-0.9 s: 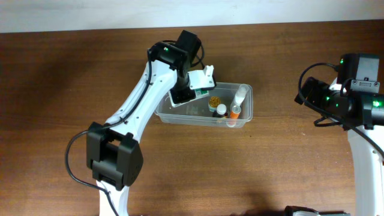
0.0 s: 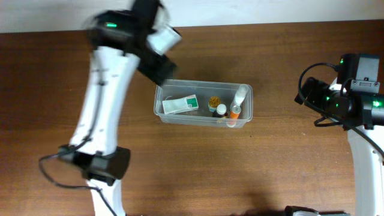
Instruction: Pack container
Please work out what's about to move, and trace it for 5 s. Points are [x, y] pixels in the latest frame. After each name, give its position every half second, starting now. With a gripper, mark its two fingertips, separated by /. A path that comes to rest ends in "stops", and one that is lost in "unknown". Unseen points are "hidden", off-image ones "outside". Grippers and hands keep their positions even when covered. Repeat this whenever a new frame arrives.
left gripper: [170, 74]/[170, 47] [72, 63]/[36, 28] [52, 79]/[5, 48] [52, 78]/[5, 47] [52, 78]/[5, 47] [52, 78]/[5, 47] [52, 78]/[5, 47] [52, 78]/[5, 47] [53, 71]/[7, 41] [90, 106]/[50, 89] [128, 141]/[92, 137]
right gripper: [297, 100]/[326, 109] [297, 100]/[326, 109] [297, 101]/[326, 110] [296, 111]/[329, 117] [290, 133]/[328, 130] [277, 146]/[310, 143] [275, 148]/[307, 146] stops

